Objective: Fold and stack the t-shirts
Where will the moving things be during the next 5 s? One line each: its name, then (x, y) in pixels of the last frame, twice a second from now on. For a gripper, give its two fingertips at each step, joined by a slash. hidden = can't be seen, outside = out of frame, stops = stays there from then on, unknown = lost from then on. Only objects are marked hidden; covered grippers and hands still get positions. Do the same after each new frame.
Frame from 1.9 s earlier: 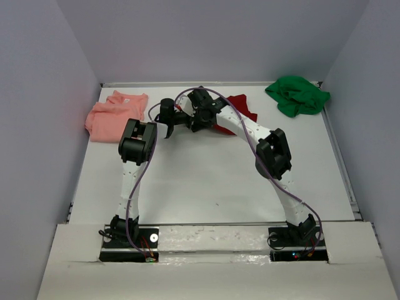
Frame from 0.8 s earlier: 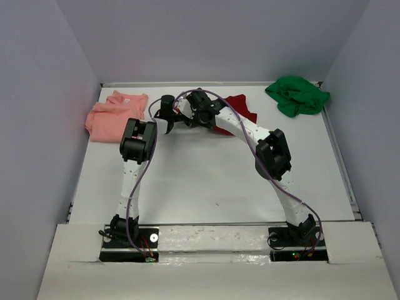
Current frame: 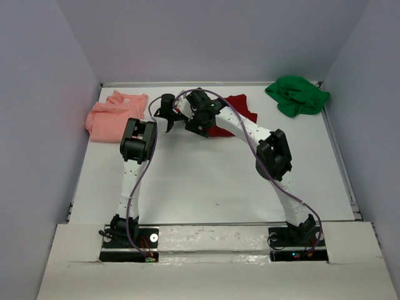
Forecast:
dark red t-shirt: (224, 116) (217, 115) (196, 110) (183, 115) (178, 122) (174, 129) (165, 130) (159, 130) (164, 130) (161, 131) (153, 129)
robot's left gripper: (207, 118)/(208, 118) (203, 118)/(203, 118) (178, 104)/(178, 104) (160, 122)/(161, 122) (158, 133)/(159, 133) (154, 138)/(154, 138) (145, 136)/(145, 136) (138, 133)/(138, 133) (145, 132)/(145, 132) (141, 130)/(141, 131) (133, 123)/(133, 123)
robot's right gripper: (206, 131)/(213, 112) (231, 109)/(243, 92) (265, 118)/(280, 102) (281, 117)/(300, 102) (279, 122)/(297, 107) (280, 122)/(298, 106) (279, 122)/(297, 107) stops

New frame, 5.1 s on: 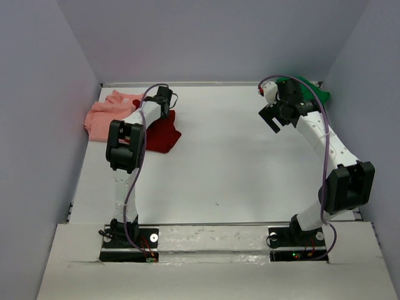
dark red t-shirt: (151, 129) (141, 124) (135, 117) (132, 115) (129, 115) (127, 114) (126, 114) (124, 112) (121, 112) stops
robot's left gripper: (132, 123)/(133, 123) (122, 115)/(123, 115) (119, 100)/(120, 100) (119, 98)/(119, 98) (112, 102)/(112, 102) (111, 99)/(112, 99) (111, 97)/(111, 97) (109, 95)/(109, 96) (107, 95)/(107, 95) (98, 104)/(98, 104) (98, 111)/(99, 111)
robot's right gripper: (277, 125)/(295, 110) (275, 127)/(292, 112) (273, 130)/(291, 116) (273, 133)/(289, 119) (272, 134)/(289, 120) (271, 135)/(288, 121) (271, 136)/(288, 121) (270, 138)/(287, 124) (270, 138)/(286, 125) stops

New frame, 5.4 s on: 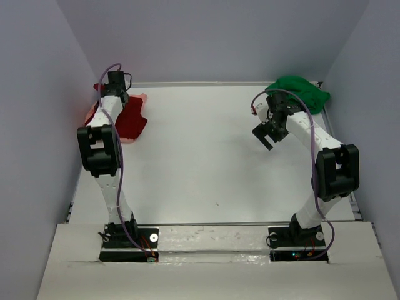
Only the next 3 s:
robot's left gripper: (97, 108)/(97, 109) (96, 115)/(97, 115) (88, 113)/(100, 121) (80, 105)/(94, 115) (84, 61)/(110, 67) (115, 132)/(137, 135) (113, 136)/(135, 139)
robot's right gripper: (269, 148)/(285, 134) (267, 155)/(282, 142) (267, 158)/(281, 145) (266, 160)/(280, 147) (267, 145)/(284, 132) (276, 151)/(297, 141) (278, 154)/(300, 146)

